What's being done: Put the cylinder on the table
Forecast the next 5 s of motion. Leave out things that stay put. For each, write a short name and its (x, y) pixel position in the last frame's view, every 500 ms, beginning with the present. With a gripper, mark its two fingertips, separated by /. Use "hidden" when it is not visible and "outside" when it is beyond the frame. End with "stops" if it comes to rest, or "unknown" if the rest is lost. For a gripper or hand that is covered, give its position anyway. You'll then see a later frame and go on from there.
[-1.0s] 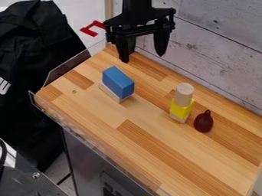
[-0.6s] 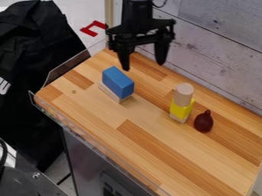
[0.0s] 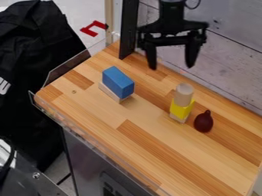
wooden cylinder: (184, 95) (184, 95) (184, 95) (184, 95) (184, 95) (184, 95) (184, 95) (181, 94) (181, 94) (173, 88) (155, 117)
black robot gripper: (153, 69)/(190, 68) (161, 76)/(199, 76) (166, 80)/(203, 82) (167, 84)/(203, 89) (163, 88)/(199, 94) (161, 92)/(195, 98) (163, 93)/(196, 100) (169, 97)/(190, 101) (168, 98)/(190, 101) (161, 92)/(184, 96) (143, 122)/(166, 125)

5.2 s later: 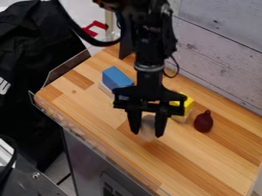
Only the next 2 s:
wooden cylinder: (148, 128) (152, 133) (153, 135) (152, 140) (152, 144)
black robot gripper: (136, 134)/(158, 137) (139, 139)/(162, 143) (141, 142)/(164, 145) (141, 135)/(171, 138) (141, 127)/(179, 131)

